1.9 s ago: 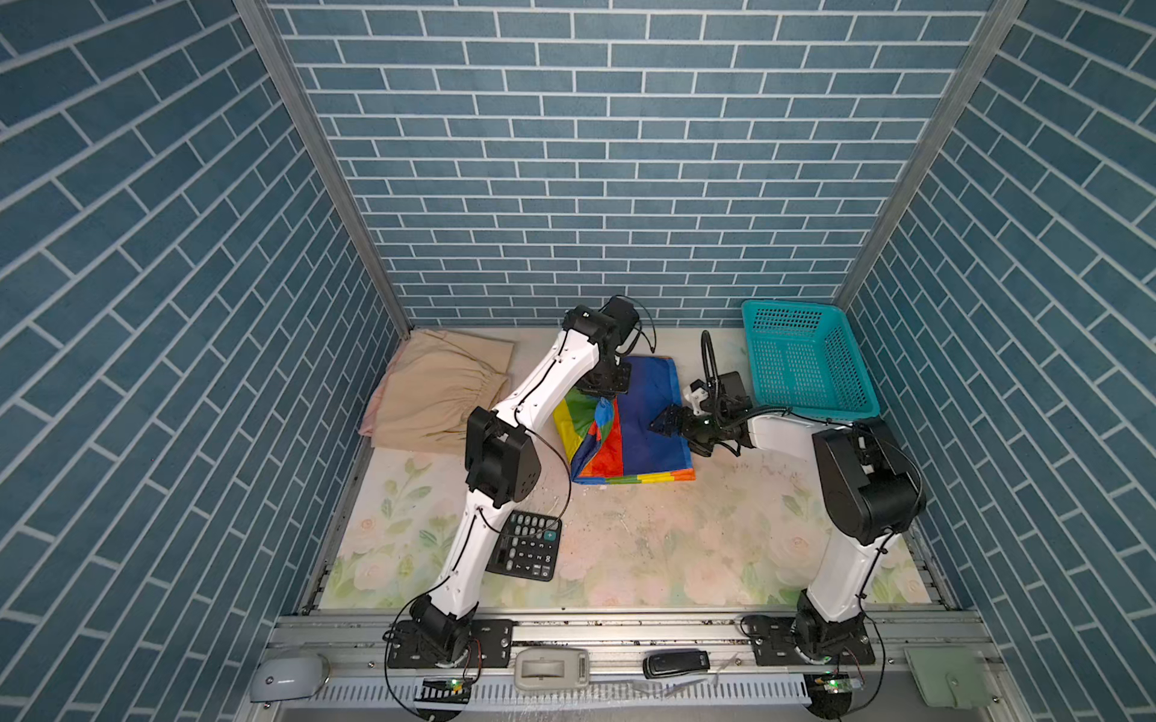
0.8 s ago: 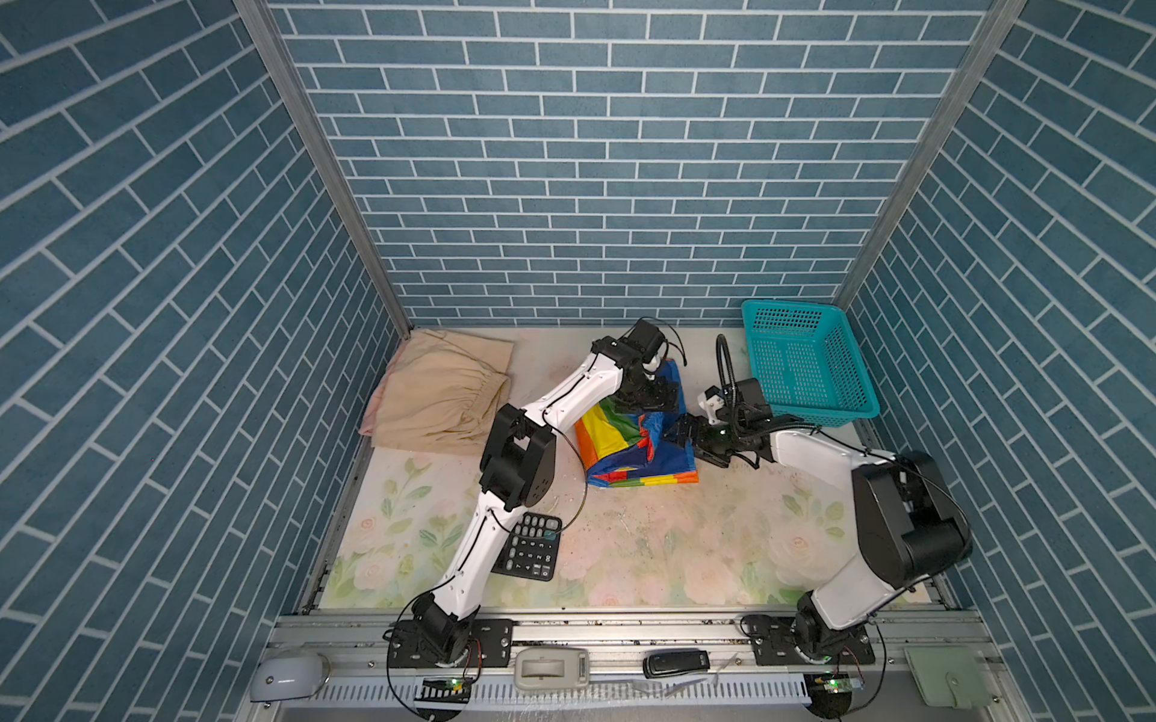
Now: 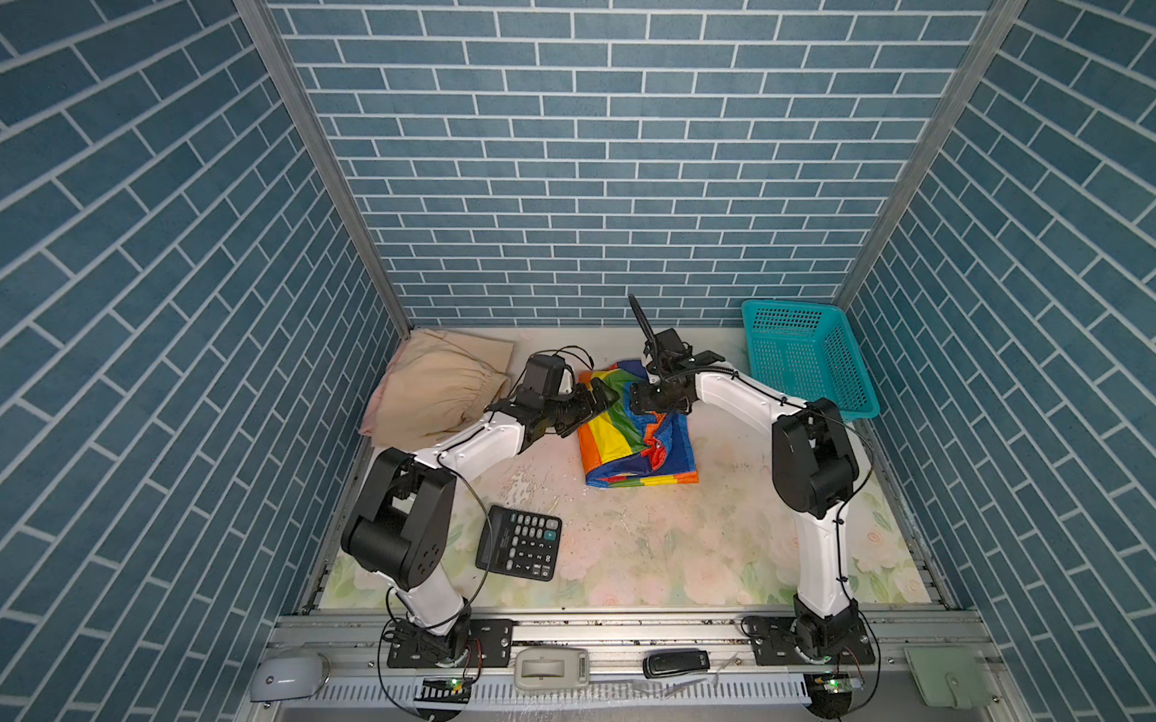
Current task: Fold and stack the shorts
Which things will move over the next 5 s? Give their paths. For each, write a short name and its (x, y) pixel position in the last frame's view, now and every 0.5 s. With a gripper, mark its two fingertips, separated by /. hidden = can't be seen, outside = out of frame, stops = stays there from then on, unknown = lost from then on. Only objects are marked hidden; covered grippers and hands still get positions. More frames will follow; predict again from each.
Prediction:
rainbow striped shorts: (638, 426) (641, 424) (641, 424) (641, 424) (642, 424) (643, 423) (643, 422) (644, 422) (633, 414) (575, 399) (537, 389)
robot's left gripper: (588, 416)/(618, 396) (610, 450)/(638, 429) (617, 424)/(644, 402) (610, 390)/(634, 367) (609, 402)/(634, 380) (581, 363)/(616, 352) (582, 429)/(617, 422) (589, 438)/(618, 434) (601, 421)/(603, 421) (538, 377)/(539, 377) (491, 358)/(493, 359)
robot's right gripper: (632, 406)/(660, 404) (661, 396)/(674, 396) (660, 395)/(691, 397) (644, 439)/(680, 436) (662, 457)/(699, 455) (688, 446)/(729, 448) (687, 447)/(727, 450) (690, 450)/(730, 453) (687, 447)/(726, 451) (642, 426)/(678, 430) (595, 416)/(629, 417)

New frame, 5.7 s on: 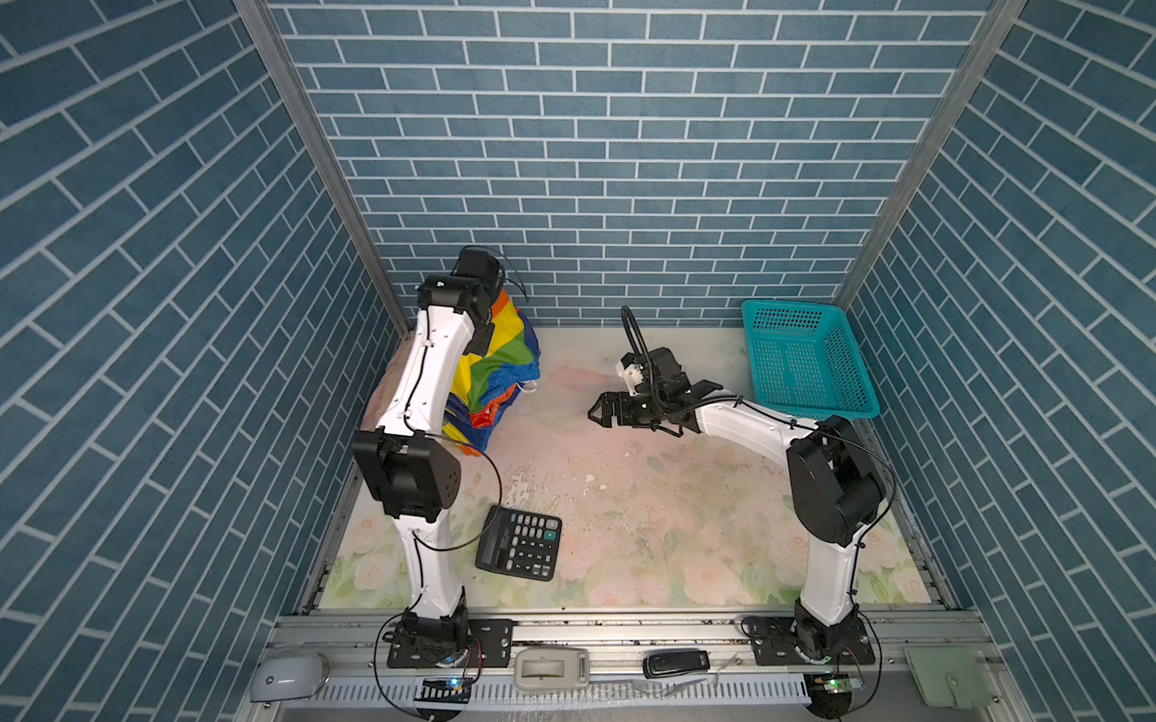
rainbow striped shorts: (484, 375) (463, 375) (449, 382) (444, 387) stops
robot's left gripper: (453, 344)/(454, 345) (413, 363)/(414, 363) (398, 380)/(400, 380) (392, 392)/(393, 391) (374, 388)/(415, 369) (411, 341)/(461, 332) (439, 426)/(488, 421) (436, 434)/(481, 429) (447, 422)/(492, 420) stops
robot's right gripper: (588, 415)/(621, 417) (587, 414)/(620, 416) (584, 415)/(617, 417) (584, 415)/(617, 417) (589, 415)/(623, 416) (738, 367)/(785, 376) (801, 435)/(851, 448) (789, 435)/(838, 448) (780, 428)/(827, 439) (780, 421)/(825, 430) (772, 423)/(816, 429)

